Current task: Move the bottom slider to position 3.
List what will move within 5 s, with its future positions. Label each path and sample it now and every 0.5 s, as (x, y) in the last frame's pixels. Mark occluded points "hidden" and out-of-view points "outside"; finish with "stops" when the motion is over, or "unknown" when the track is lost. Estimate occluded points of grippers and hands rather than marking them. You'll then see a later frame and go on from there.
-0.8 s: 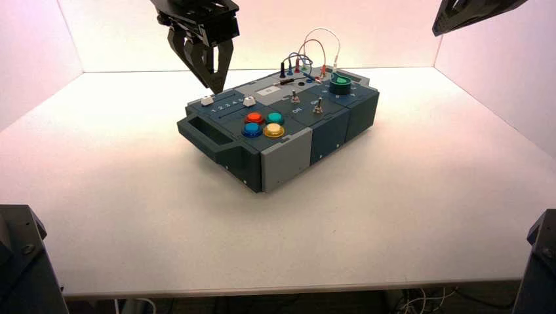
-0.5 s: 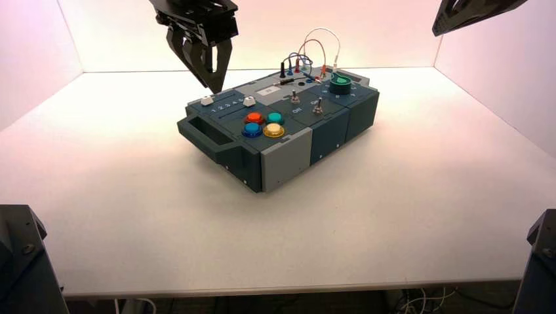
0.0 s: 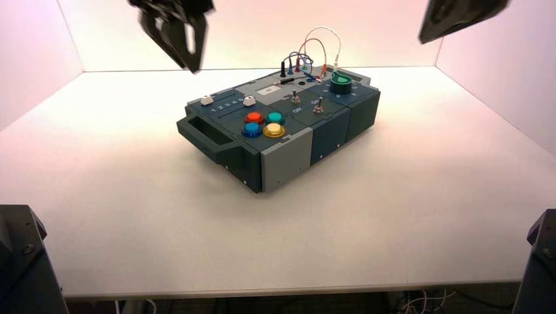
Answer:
white slider knob: (249, 101) (249, 101) (249, 101) (249, 101) (249, 101) (245, 102) (244, 103) (242, 104) (241, 104) stops
robot's left gripper: (181, 51) (143, 47) (140, 38) (120, 21) (119, 23) (119, 24) (120, 27) (120, 28) stops
robot's right gripper: (437, 25) (378, 26) (303, 47) (284, 67) (262, 86) (255, 88) (250, 89) (250, 87) (251, 81) (249, 89) (245, 91)

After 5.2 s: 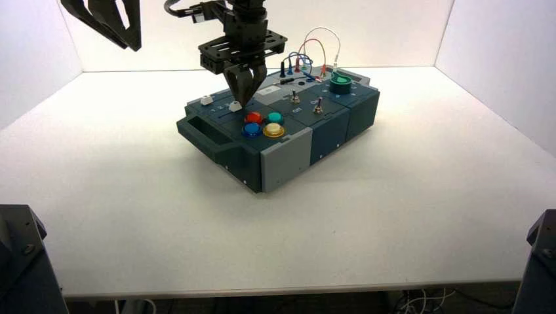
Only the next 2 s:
robot's left gripper: (121, 32) (121, 32) (121, 32) (122, 35) (123, 43)
robot's right gripper: (243, 92) (244, 92) (242, 91) (259, 63) (315, 10)

